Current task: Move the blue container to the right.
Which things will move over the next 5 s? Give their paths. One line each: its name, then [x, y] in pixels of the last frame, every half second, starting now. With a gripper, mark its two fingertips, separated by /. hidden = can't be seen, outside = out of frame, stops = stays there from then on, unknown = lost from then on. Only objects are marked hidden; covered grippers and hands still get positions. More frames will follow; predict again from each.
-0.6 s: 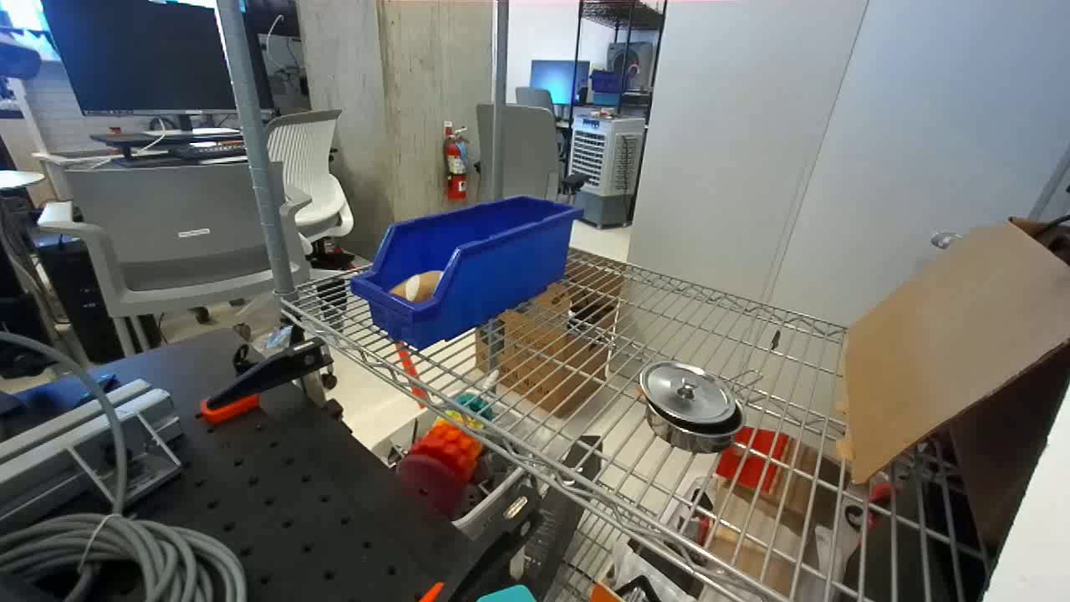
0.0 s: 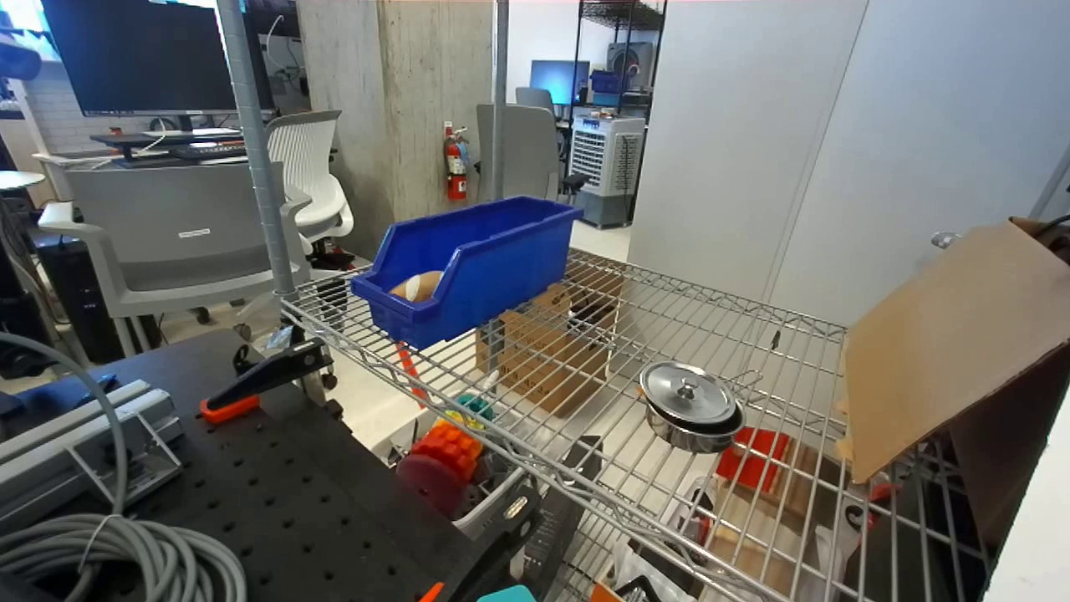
blue plastic bin: [471, 268] [471, 268] [471, 268] [471, 268] [472, 267] [479, 264] [502, 243] [528, 253] [548, 278] [552, 281] [569, 297]
tan and white ball: [421, 296] [421, 296] [421, 296] [421, 296] [422, 295] [426, 291] [450, 273] [477, 278] [496, 301] [505, 299] [534, 318]
gripper: outside [525, 55]/[463, 50] [553, 174]/[502, 166] [545, 224]/[500, 214] [534, 250]/[506, 243] [530, 243]/[524, 242] [549, 218]/[543, 217] [587, 227]/[580, 226] [611, 258]/[603, 257] [618, 255]/[609, 254] [648, 262]/[638, 262]

